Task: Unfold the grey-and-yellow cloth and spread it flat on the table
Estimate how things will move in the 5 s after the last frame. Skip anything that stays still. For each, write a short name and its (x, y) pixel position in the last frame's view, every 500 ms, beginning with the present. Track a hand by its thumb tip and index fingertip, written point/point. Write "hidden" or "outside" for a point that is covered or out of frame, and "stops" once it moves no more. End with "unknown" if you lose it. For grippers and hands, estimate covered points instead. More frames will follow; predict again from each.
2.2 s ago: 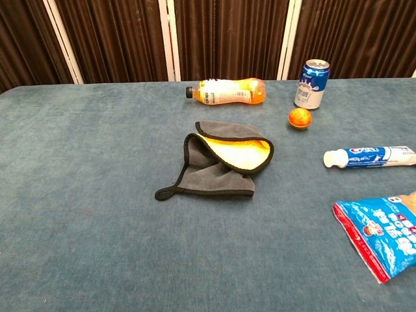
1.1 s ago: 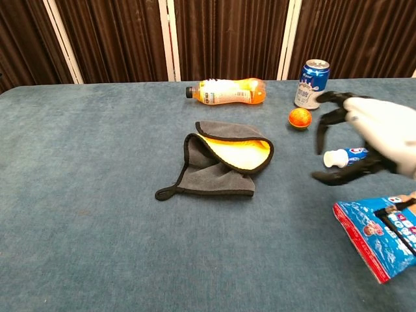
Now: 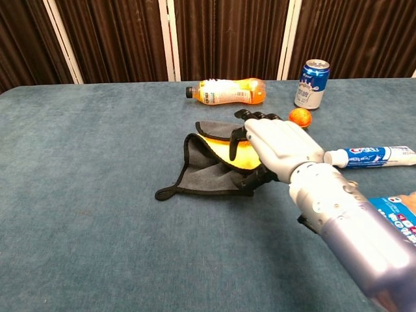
grey-and-yellow cloth: (221, 160) (221, 160) (222, 160) (222, 160) (221, 158) (223, 144) (226, 128) (228, 117) (228, 107) (231, 101) (232, 98)
left robot hand: outside outside outside outside outside outside (97, 147)/(113, 111) (133, 181)/(148, 147) (154, 185)/(163, 152) (168, 179)/(172, 149) (169, 150)/(175, 132)
right robot hand: (235, 183)/(232, 161) (227, 179)/(228, 157) (231, 177)/(233, 156) (237, 165)/(239, 155) (247, 137)/(247, 129) (251, 90)/(250, 80) (250, 42)/(250, 30) (246, 5)/(248, 0) (256, 1)/(255, 0) outside outside

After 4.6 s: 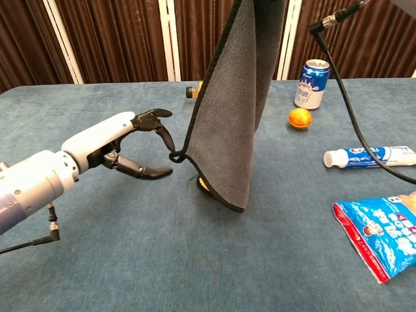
grey-and-yellow cloth: (232, 101) (232, 97) (230, 90) (240, 64) (231, 56) (224, 55) (212, 49) (205, 44) (224, 76) (237, 101) (240, 119)
left robot hand: (172, 170)/(174, 152) (168, 145)/(175, 127) (154, 111)/(164, 95) outside outside outside outside outside (144, 31)/(138, 27) (147, 50)/(141, 46) (136, 64)/(130, 59)
right robot hand: outside outside outside outside outside outside outside outside (300, 34)/(301, 27) (321, 65)/(321, 58) (331, 101)/(331, 94)

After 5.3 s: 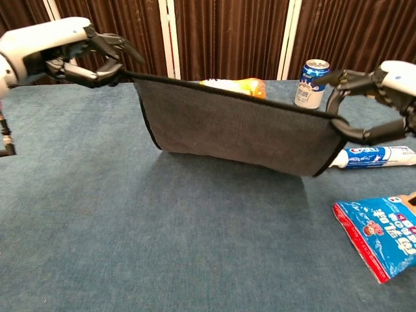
grey-and-yellow cloth: (238, 130) (244, 166) (252, 189) stops
left robot hand: (124, 68)/(118, 62) (107, 79)/(101, 74) (106, 89)/(102, 84) (108, 100)/(108, 98) (156, 134)/(148, 127) (197, 158)/(188, 148) (214, 175)/(207, 160) (214, 181)/(202, 163) (211, 181)/(197, 163) (212, 186)/(195, 166) (209, 187)/(197, 166)
right robot hand: (332, 122)/(331, 115) (337, 158)/(335, 152) (368, 195)/(339, 138) (392, 193)/(363, 125) (410, 149)/(382, 83) outside outside outside outside outside outside

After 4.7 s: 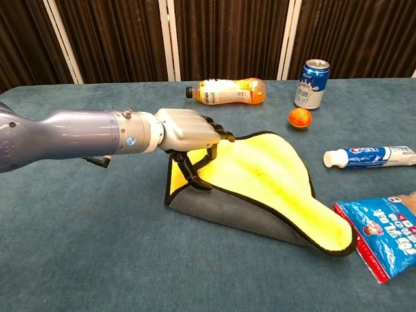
grey-and-yellow cloth: (252, 189) (252, 189) (252, 190) (252, 188) (253, 187) (248, 192) (241, 198) (239, 200) stops
left robot hand: (212, 188)/(194, 168) (207, 187)/(199, 165) (207, 191)/(193, 171) (202, 181)/(186, 175) (207, 168)/(189, 166) (186, 184)/(166, 181) (162, 217)/(143, 213) (157, 246)/(171, 217) (145, 226)/(203, 167) (157, 162)/(201, 132) (181, 148)/(213, 144)

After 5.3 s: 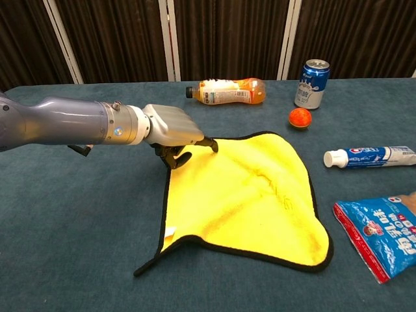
grey-and-yellow cloth: (239, 200) (235, 198) (221, 187) (214, 183) (214, 183) (214, 183) (214, 183) (213, 183) (200, 183) stops
left robot hand: (191, 154)/(216, 152) (186, 157)/(210, 154) (156, 150)/(181, 146) (150, 149)/(180, 136) (145, 146)/(184, 122) (109, 168)/(148, 146) (124, 166)/(153, 151) (128, 167)/(154, 155) (101, 162)/(127, 151) (105, 136)/(135, 118) (74, 84)/(100, 48)

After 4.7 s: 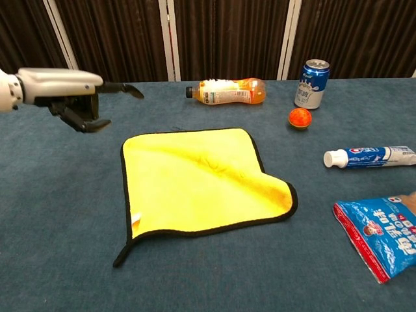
left robot hand: (110, 121)/(143, 98) (49, 60)/(72, 14) outside outside outside (40, 74)/(43, 27) (54, 78)/(59, 34) (63, 80)/(68, 37) (72, 82)/(76, 40) (67, 82)/(75, 36) (62, 85)/(73, 42)
right robot hand: outside (365, 116)/(335, 114) (275, 179)/(251, 187) (243, 165)/(222, 168) (245, 143)/(226, 145) (244, 135)/(226, 135) (245, 139)/(227, 139) (255, 128)/(238, 130) (264, 118)/(247, 119) (258, 130)/(238, 129) (265, 155)/(244, 151)

